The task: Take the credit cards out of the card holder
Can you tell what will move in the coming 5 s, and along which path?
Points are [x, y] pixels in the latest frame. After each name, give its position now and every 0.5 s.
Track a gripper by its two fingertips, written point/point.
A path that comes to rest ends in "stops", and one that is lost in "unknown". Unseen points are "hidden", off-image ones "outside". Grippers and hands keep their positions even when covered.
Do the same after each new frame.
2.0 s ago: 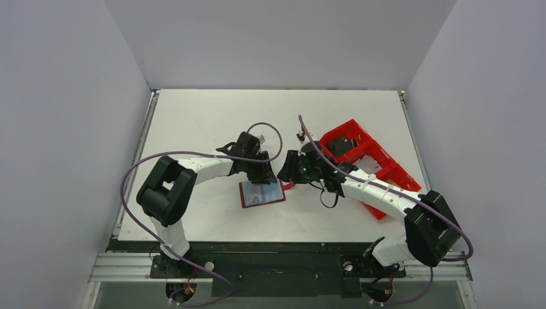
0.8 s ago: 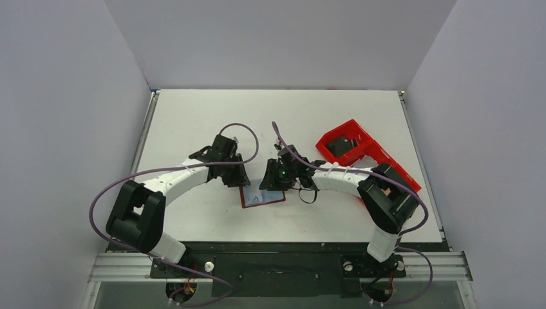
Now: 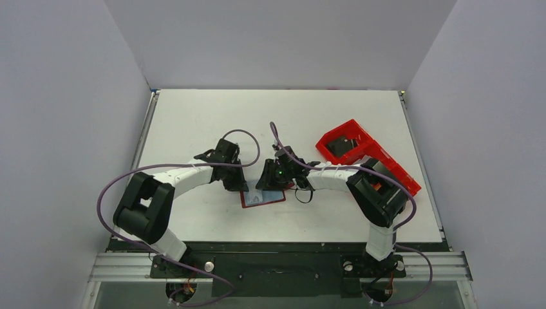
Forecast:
right gripper: [256, 187]/[264, 190] [257, 187]/[265, 190] [258, 187]/[266, 190] [258, 187]/[266, 191] [258, 189]/[266, 192] [259, 188]/[266, 192] [262, 188]/[268, 192] [264, 187]/[269, 191] stops

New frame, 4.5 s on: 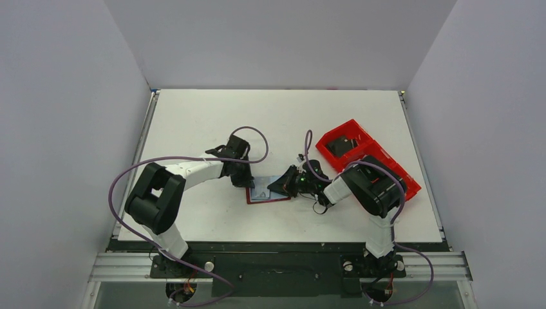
silver credit card: [262, 189] [263, 188] [264, 188] [264, 188] [264, 188] [264, 188] [264, 188] [266, 188] [270, 188] [273, 187] [279, 186]
right gripper: [267, 187]/[271, 190] [269, 186]/[272, 190] [270, 186]/[273, 190] [270, 186]/[274, 189] [270, 184]/[273, 188] [270, 185]/[273, 189] [269, 185]/[272, 189] [271, 185]/[274, 188] [275, 185]/[278, 188] [279, 184]/[282, 187] [286, 184]/[289, 186]

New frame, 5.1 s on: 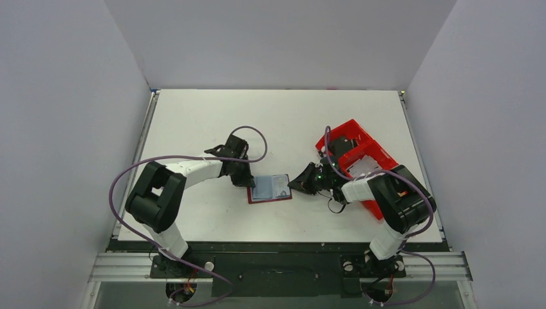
silver credit card: [280, 186] [282, 185] [281, 177] [278, 169] [276, 165] [276, 162] [277, 160] [282, 161] [305, 162] [350, 168] [359, 170]
left gripper: [250, 188]/[255, 186] [247, 183]/[255, 180] [256, 176]/[267, 171] [265, 175]/[274, 168] [269, 169]/[275, 163] [270, 163]/[273, 160] [270, 161]/[274, 158] [268, 164]/[273, 159] [255, 169]/[264, 163] [248, 175]/[257, 171] [246, 177]/[255, 173]
right gripper: [288, 184]/[290, 186] [288, 183]/[291, 185] [287, 173]/[289, 176] [284, 164]/[286, 167] [282, 161]/[284, 164] [282, 160]/[283, 162] [280, 160]/[282, 162] [280, 160]/[282, 162] [302, 162]/[304, 165] [349, 166]/[351, 169] [366, 165]/[369, 170]

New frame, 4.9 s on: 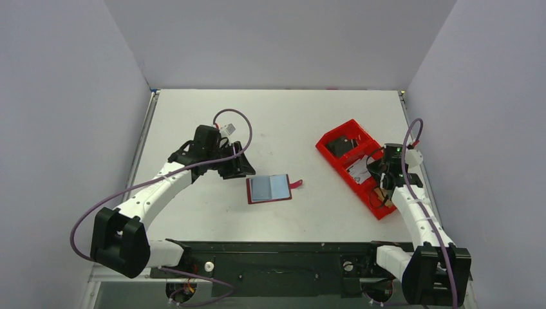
left gripper: [246, 177]/[255, 173] [245, 177]/[255, 174] [245, 178]/[254, 174] [244, 177]/[254, 173] [228, 180]/[238, 175] [222, 181]/[233, 176] [220, 182]/[231, 177] [225, 184]/[235, 179] [230, 185]/[239, 180] [238, 189]/[247, 184] [249, 193]/[256, 189]
right gripper: [367, 166]/[369, 170] [364, 161]/[368, 168] [360, 156]/[366, 165] [343, 154]/[350, 163] [278, 167]/[288, 171] [261, 181]/[271, 183] [253, 189]/[262, 191] [257, 188]/[266, 190] stops

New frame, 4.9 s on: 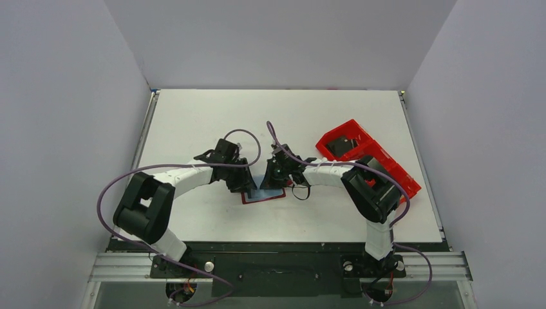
left gripper: [248, 193]/[256, 189] [251, 191]/[258, 188] [247, 191]/[254, 189] [252, 183]/[261, 181] [262, 185]/[273, 182] [259, 182]/[271, 179] [248, 175]/[259, 171] [244, 180]/[253, 177] [240, 186]/[246, 184] stops
right gripper: [260, 187]/[267, 189] [260, 187]/[267, 189] [259, 185]/[269, 189] [268, 177]/[280, 181] [276, 177]/[287, 182] [279, 176]/[289, 180] [272, 176]/[283, 180] [264, 180]/[273, 184] [255, 184]/[264, 187] stops

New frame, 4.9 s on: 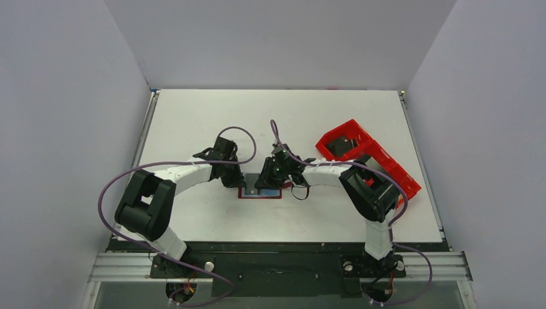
black credit card: [253, 184] [254, 184] [255, 183] [256, 183] [257, 183] [259, 183] [263, 184] [269, 184] [272, 183] [270, 176] [266, 167]
left gripper: [241, 188]/[247, 186] [242, 188]/[248, 186] [243, 187]/[249, 185] [245, 186]/[250, 184] [246, 186]/[251, 184] [246, 186]/[251, 184] [246, 186]/[252, 184] [244, 187]/[250, 185] [240, 189]/[246, 187] [243, 182]/[252, 178] [251, 172]/[260, 166]
right gripper: [255, 185]/[262, 188] [256, 185]/[263, 188] [259, 185]/[264, 188] [261, 185]/[266, 188] [262, 184]/[267, 187] [264, 184]/[269, 187] [269, 184]/[273, 187] [276, 182]/[278, 186] [278, 181]/[280, 184] [275, 175]/[278, 177] [271, 165]/[274, 168]

